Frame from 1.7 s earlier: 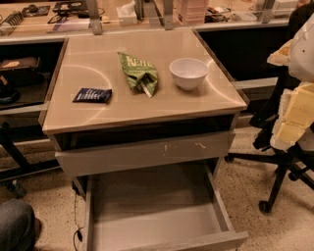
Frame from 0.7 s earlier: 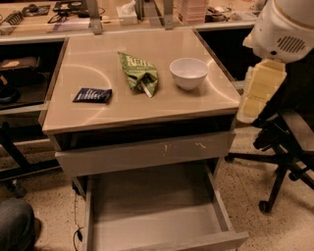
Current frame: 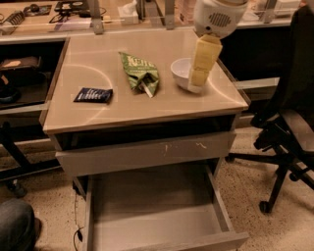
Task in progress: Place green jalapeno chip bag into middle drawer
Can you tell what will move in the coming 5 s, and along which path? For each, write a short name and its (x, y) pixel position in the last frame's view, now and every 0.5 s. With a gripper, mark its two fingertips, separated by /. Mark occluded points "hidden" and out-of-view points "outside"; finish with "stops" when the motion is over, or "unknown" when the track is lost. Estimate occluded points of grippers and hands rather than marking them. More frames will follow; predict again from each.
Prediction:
green jalapeno chip bag: (139, 74) (139, 74) (139, 74) (139, 74) (139, 74) (139, 74) (139, 74) (139, 74) (139, 71) (138, 68) (138, 64)
robot gripper with yellow fingers: (194, 91)/(197, 29) (168, 86)/(173, 30) (153, 82)/(159, 31) (144, 79)/(150, 33) (136, 78)/(142, 35) (139, 81)/(145, 41) (137, 86)/(144, 48) (133, 89)/(141, 54) (133, 85)/(139, 64) (133, 81)/(137, 70) (134, 75)/(138, 66)

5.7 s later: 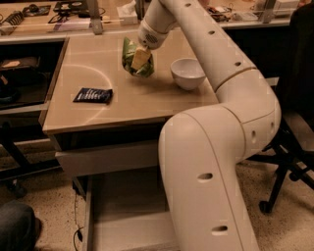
green jalapeno chip bag: (137, 59) (141, 58) (145, 57) (149, 60) (153, 69) (156, 77) (166, 106) (172, 141) (170, 152) (163, 173) (157, 194)
robot gripper with yellow fingers: (135, 68)/(138, 60) (139, 68)/(142, 60) (142, 68)/(145, 59) (146, 71)/(149, 62) (148, 80)/(151, 70) (151, 89)/(154, 79) (160, 118)/(163, 107) (166, 152)/(168, 141) (163, 163)/(166, 152) (157, 183)/(160, 173) (152, 202)/(154, 194)

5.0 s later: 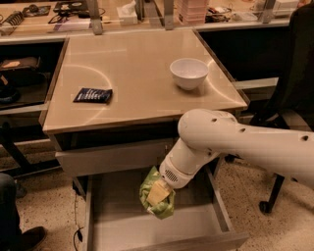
green jalapeno chip bag: (157, 194) (154, 201) (151, 208) (148, 210) (145, 211) (144, 211) (144, 209) (145, 208) (146, 207) (146, 208) (145, 212)
robot gripper with yellow fingers: (152, 202)/(154, 194) (149, 209)/(150, 200) (146, 215)/(147, 207) (142, 216)/(144, 208) (139, 217)/(140, 209) (138, 215)/(139, 208) (139, 213)/(140, 206) (140, 210)/(141, 204) (140, 209)/(141, 203) (139, 209)/(141, 201) (137, 210)/(141, 197)

